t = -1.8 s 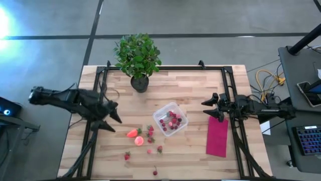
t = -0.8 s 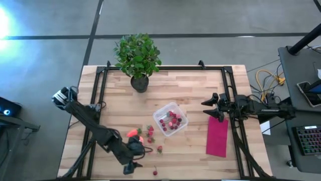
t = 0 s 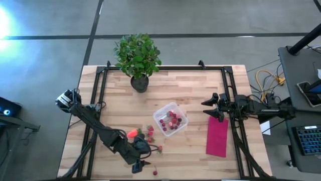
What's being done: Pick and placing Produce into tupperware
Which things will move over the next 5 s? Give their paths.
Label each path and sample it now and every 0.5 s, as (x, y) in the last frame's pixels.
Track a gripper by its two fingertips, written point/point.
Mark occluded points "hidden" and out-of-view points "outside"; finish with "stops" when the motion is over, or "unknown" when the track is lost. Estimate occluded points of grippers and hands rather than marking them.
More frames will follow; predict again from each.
robot's left gripper: (151, 152)/(151, 164) (147, 156)/(149, 166) (155, 167)/(162, 168) (151, 167)/(158, 167) (153, 175)/(160, 175) (152, 174)/(159, 175) (153, 172)/(157, 172) (155, 174)/(157, 174) (160, 167)/(162, 167) (170, 122)/(172, 123) (166, 115)/(171, 118)

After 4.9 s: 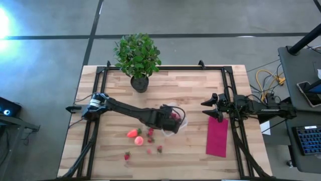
red strawberry: (127, 156) (127, 156) (127, 156) hidden hidden hidden hidden (157, 121) hidden hidden (167, 118)
robot's left gripper: (167, 116)/(171, 118) (157, 124)/(163, 129) (135, 138)/(142, 143) (131, 157)/(139, 159) (127, 158)/(134, 161) (124, 158)/(131, 160) (126, 158)/(131, 159) (146, 134)/(150, 135) (165, 112)/(168, 115) (164, 113)/(169, 118) (132, 129)/(138, 134)

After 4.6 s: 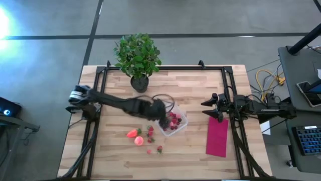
orange toy carrot: (134, 133) (134, 133) hidden hidden hidden hidden (157, 125) hidden hidden hidden (174, 119)
robot's left gripper: (162, 114)/(167, 119) (128, 129)/(133, 134) (133, 129)/(135, 137) (133, 131)/(135, 138) (131, 131)/(134, 138) (134, 130)/(135, 135) (149, 124)/(151, 128) (170, 116)/(172, 121) (161, 121)/(165, 129) (141, 139)/(144, 148) (138, 139)/(143, 146)

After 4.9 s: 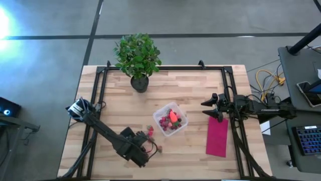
pink toy peach: hidden hidden hidden (154, 135) hidden hidden (167, 121) stops
robot's left gripper: (138, 139)/(143, 147) (139, 138)/(144, 145) (138, 139)/(143, 146) (152, 131)/(156, 137) (167, 112)/(171, 118) (162, 116)/(169, 123) (152, 124)/(156, 134) (152, 123)/(154, 132) (153, 125)/(154, 134) (153, 124)/(155, 132) (152, 125)/(153, 130)

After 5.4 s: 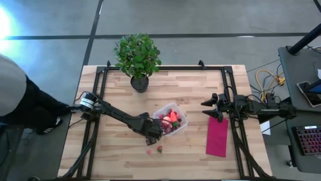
red strawberry: hidden (147, 134) (147, 134) hidden hidden hidden hidden hidden hidden hidden (170, 131)
robot's left gripper: (152, 127)/(154, 131) (166, 119)/(167, 124) (162, 111)/(167, 118) (148, 131)/(149, 140) (142, 136)/(150, 139) (143, 133)/(152, 135) (145, 133)/(151, 134) (148, 134)/(151, 134) (162, 123)/(165, 124) (169, 117)/(175, 121) (154, 137)/(161, 141)

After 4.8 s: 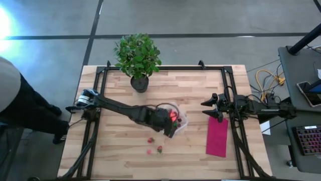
red strawberry: (151, 140) hidden hidden hidden hidden hidden hidden (171, 126) stops
robot's left gripper: (164, 126)/(171, 130) (152, 141)/(157, 148) (152, 138)/(155, 146) (151, 136)/(155, 143) (153, 137)/(155, 140) (166, 120)/(168, 123) (167, 119)/(173, 124) (154, 148)/(160, 152) (157, 152)/(163, 156) (158, 150)/(165, 154) (158, 148)/(165, 152)

